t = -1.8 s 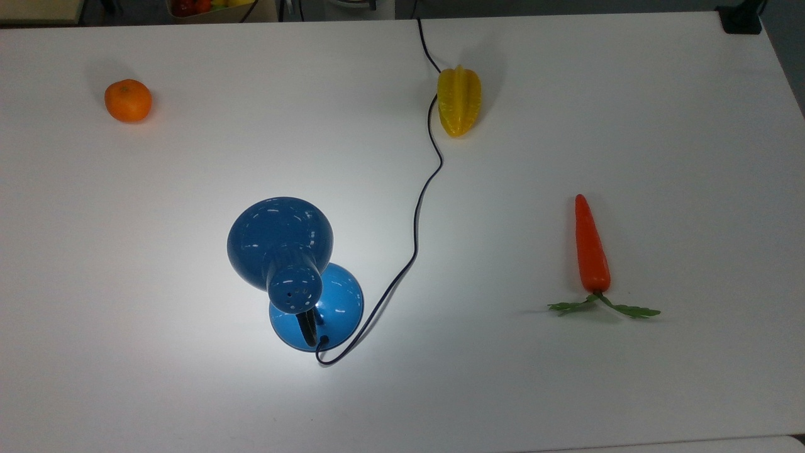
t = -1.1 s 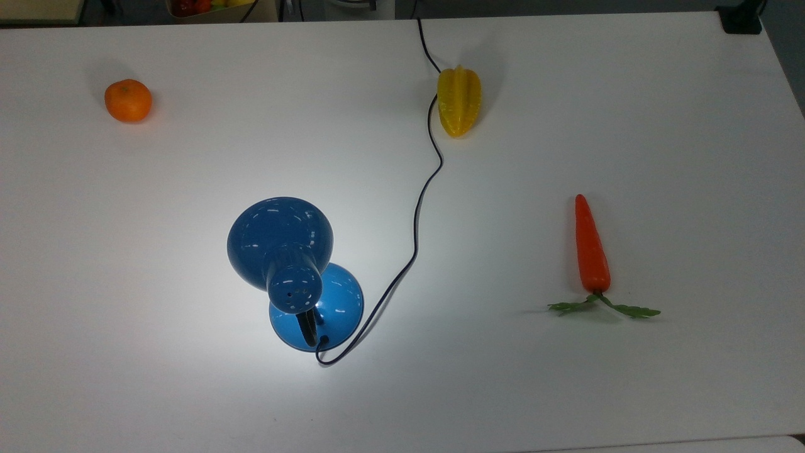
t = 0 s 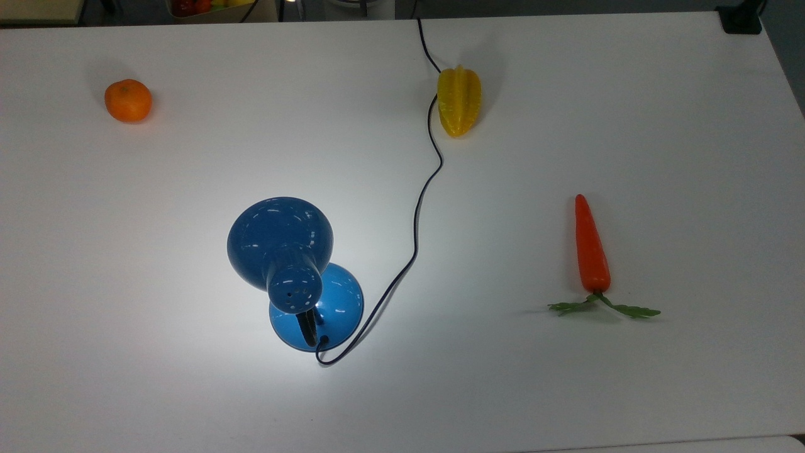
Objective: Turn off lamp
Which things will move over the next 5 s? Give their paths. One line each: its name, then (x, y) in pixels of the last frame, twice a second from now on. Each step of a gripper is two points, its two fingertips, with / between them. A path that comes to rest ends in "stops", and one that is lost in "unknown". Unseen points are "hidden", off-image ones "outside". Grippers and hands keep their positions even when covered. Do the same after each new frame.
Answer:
black two-finger robot gripper: (282, 19)/(365, 16) (320, 23)/(346, 22) (338, 25)/(347, 24) (345, 29)/(352, 29) (350, 59)/(356, 59) (348, 101)/(354, 101) (338, 142)/(344, 142) (329, 182)/(335, 182) (319, 219)/(326, 219) (309, 244)/(316, 244) (303, 255)/(310, 255)

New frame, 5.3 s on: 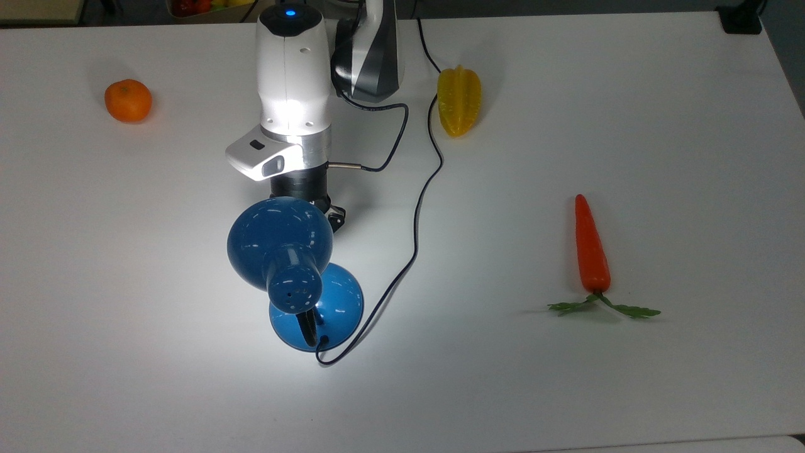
black two-finger robot gripper: (302, 258)/(308, 258) (303, 266)/(309, 266) (303, 268)/(309, 268) (303, 268)/(310, 268) (304, 268)/(311, 268) (304, 268)/(311, 268) (304, 247)/(310, 247) (299, 190)/(313, 190) (288, 111)/(332, 112) (295, 41)/(362, 46) (306, 16)/(383, 19)

